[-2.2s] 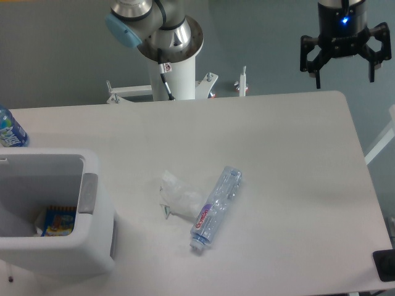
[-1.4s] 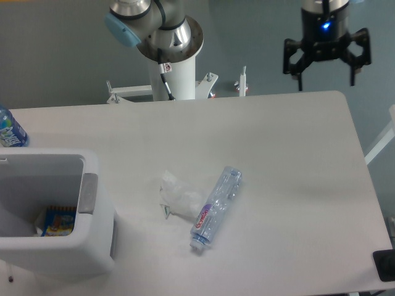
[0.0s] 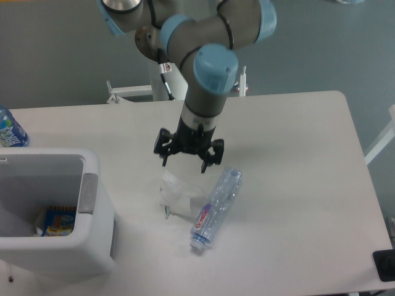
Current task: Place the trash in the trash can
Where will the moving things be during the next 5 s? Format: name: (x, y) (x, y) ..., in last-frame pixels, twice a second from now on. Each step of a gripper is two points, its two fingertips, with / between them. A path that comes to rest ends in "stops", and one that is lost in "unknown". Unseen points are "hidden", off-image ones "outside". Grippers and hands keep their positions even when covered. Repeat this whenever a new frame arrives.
crumpled white plastic wrapper: (181, 197) (181, 197) (181, 197) (183, 198) (185, 199) (183, 198) (182, 190) (138, 184) (80, 183) (47, 195) (52, 212)
gripper: (200, 169)/(164, 163) (199, 188)/(165, 186) (202, 194)/(168, 196) (188, 198)/(183, 199) (183, 196)/(183, 196) (174, 191)/(174, 191) (183, 179)/(183, 179) (157, 162)/(157, 162) (72, 161)/(72, 161) (33, 173)/(33, 173) (60, 185)/(6, 164)

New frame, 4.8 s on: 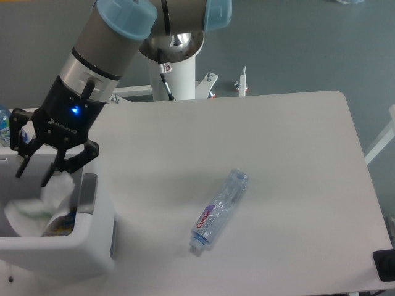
crumpled white plastic wrapper: (41, 208) (65, 217) stops
gripper: (43, 183)/(16, 173) (97, 190)/(42, 174) (240, 180)/(192, 186) (290, 175)/(246, 178) (268, 207)/(230, 205) (245, 226)/(209, 220) (226, 219)/(194, 207) (228, 224)/(197, 210) (223, 225)/(193, 210) (222, 223)/(196, 211) (219, 223)/(200, 214)

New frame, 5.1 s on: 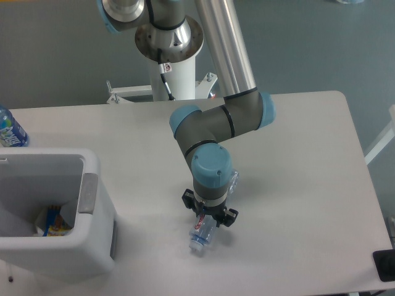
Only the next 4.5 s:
clear plastic bottle: (214, 209) (216, 209) (227, 218) (232, 220) (197, 191) (89, 186) (34, 192) (40, 204) stops
gripper: (219, 223)/(200, 214) (219, 224)/(201, 215) (234, 229)/(212, 221) (249, 248)/(219, 244) (219, 212)/(183, 208) (95, 214)/(58, 204) (28, 218)/outside (33, 212)/outside (116, 214)/(56, 201) (278, 190)/(222, 198)

